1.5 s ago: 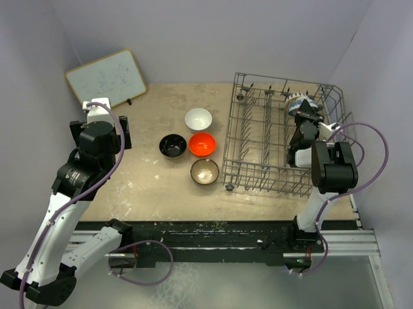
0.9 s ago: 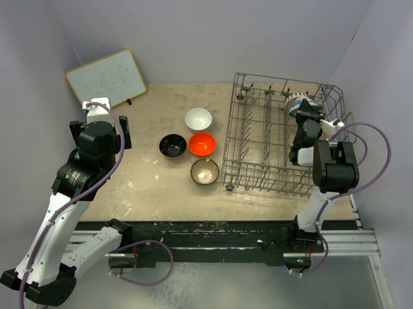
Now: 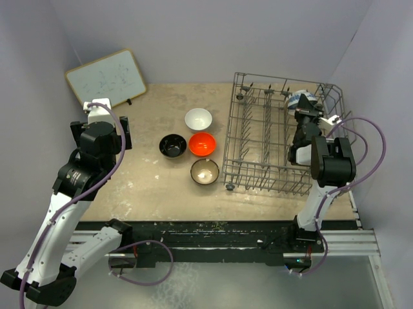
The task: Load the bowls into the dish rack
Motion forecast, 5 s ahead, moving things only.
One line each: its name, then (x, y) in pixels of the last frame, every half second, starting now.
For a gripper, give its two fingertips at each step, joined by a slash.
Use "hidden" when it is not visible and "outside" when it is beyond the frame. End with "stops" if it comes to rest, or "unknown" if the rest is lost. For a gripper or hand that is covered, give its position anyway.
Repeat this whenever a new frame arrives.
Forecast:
blue and white floral bowl: (303, 102) (301, 107) (300, 112) (299, 117) stops
robot's left gripper: (89, 135)/(120, 132) (89, 135)/(120, 132) (89, 135)/(120, 132) (90, 135)/(120, 132) (90, 135)/(120, 132) (92, 137)/(122, 134) (92, 137)/(122, 134) (82, 134)/(114, 129) (72, 140)/(105, 133) (60, 144)/(94, 135) (60, 144)/(94, 135)
robot's right gripper: (302, 95)/(302, 95) (300, 97)/(300, 97) (302, 107)/(302, 108) (305, 105)/(304, 111) (311, 94)/(309, 102) (325, 76)/(325, 85) (311, 51)/(317, 59) (242, 63)/(256, 66) (169, 108)/(183, 104) (153, 149)/(164, 141) (160, 156)/(169, 149)

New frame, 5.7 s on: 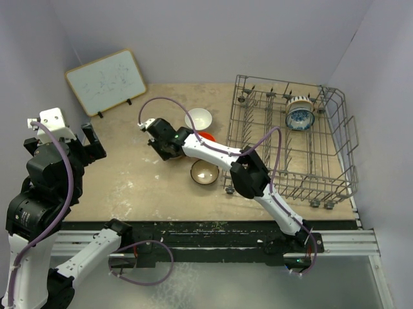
black bowl with tan outside: (173, 146) (162, 139) (180, 115) (236, 91) (297, 99) (309, 111) (307, 102) (313, 111) (320, 102) (316, 109) (309, 115)
robot's left gripper: (60, 144)/(94, 135) (60, 145)/(94, 136) (59, 145)/(93, 136) (62, 143)/(95, 134) (68, 139)/(102, 131) (78, 140)/(110, 134) (85, 139)/(116, 135) stops
robot's right gripper: (164, 155)/(165, 154) (160, 153)/(161, 152) (152, 119)/(152, 119) (239, 78)/(240, 78) (297, 87)/(297, 88) (304, 108)/(305, 108) (309, 95)/(309, 95) (317, 102)/(316, 103) (324, 91)/(324, 92) (313, 97)/(313, 98) (314, 105)/(313, 106)

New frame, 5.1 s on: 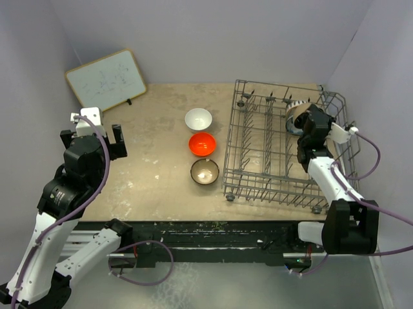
black bowl with tan outside: (308, 117) (301, 123) (301, 129) (300, 134) (299, 135) (303, 128) (302, 131) (300, 137) (299, 139) (299, 139) (297, 134)
robot's right gripper: (313, 105)/(313, 106) (311, 117)/(310, 118) (310, 118)/(310, 119) (308, 124)/(308, 125) (308, 121)/(305, 128) (315, 109)/(308, 125) (314, 107)/(306, 123) (309, 113)/(300, 131) (311, 113)/(303, 133) (314, 102)/(307, 122) (315, 83)/(313, 104)

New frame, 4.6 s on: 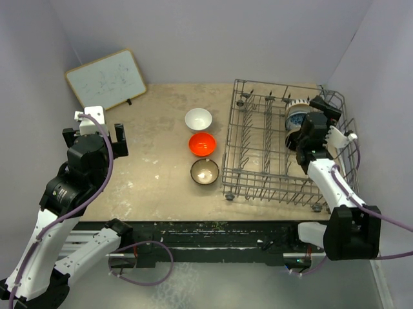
blue and white floral bowl: (299, 120) (296, 115) (293, 112) stops
black bowl with tan outside: (299, 138) (296, 133) (294, 130) stops
grey wire dish rack: (289, 144) (286, 138) (284, 135) stops
robot's left gripper: (86, 138)/(118, 135) (87, 138)/(119, 135) (89, 139)/(120, 137) (92, 139)/(122, 137) (92, 138)/(123, 137) (94, 137)/(125, 137) (99, 133)/(130, 134) (102, 133)/(132, 134) (101, 134)/(132, 134) stops
robot's right gripper: (317, 96)/(310, 117) (310, 90)/(310, 112) (300, 99)/(302, 119) (305, 109)/(305, 128) (312, 103)/(314, 122) (308, 73)/(316, 91) (302, 83)/(323, 96) (293, 119)/(317, 127) (283, 131)/(304, 137) (284, 135)/(304, 141) (273, 110)/(295, 115)

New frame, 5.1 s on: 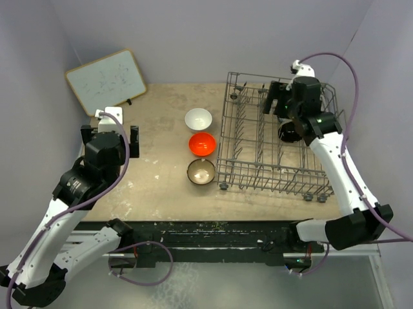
plain white bowl: (198, 120) (198, 120) hidden hidden hidden hidden hidden hidden hidden (203, 77) (247, 94)
robot's left gripper: (99, 137)/(130, 138) (63, 142)/(97, 134) (41, 151)/(76, 139) (46, 149)/(81, 139) (55, 147)/(90, 138) (60, 145)/(94, 137) stops
robot's right gripper: (264, 103)/(285, 106) (190, 107)/(210, 101) (165, 118)/(182, 111) (174, 123)/(190, 117) (194, 123)/(208, 117) (194, 112)/(206, 106) (196, 115)/(203, 111) (199, 120)/(203, 117) (199, 120)/(199, 120) (189, 82)/(189, 82) (227, 93)/(228, 93)

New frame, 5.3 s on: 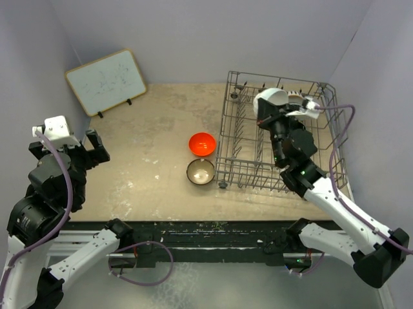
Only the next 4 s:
plain white bowl: (270, 103) (290, 123) (296, 124) (299, 120) (301, 116) (300, 120) (297, 126) (295, 132) (294, 134)
robot's left gripper: (64, 144)/(98, 136) (72, 138)/(105, 132) (77, 138)/(110, 133) (78, 138)/(111, 133) (76, 139)/(109, 133) (72, 139)/(106, 133) (72, 140)/(105, 134) (74, 139)/(107, 134) (75, 139)/(108, 134)
robot's right gripper: (262, 98)/(263, 98) (293, 111)/(293, 111) (292, 115)/(292, 115) (303, 113)/(303, 114) (310, 99)/(310, 100) (296, 107)/(296, 108) (299, 116)/(299, 116) (301, 122)/(300, 123) (301, 120)/(300, 123)

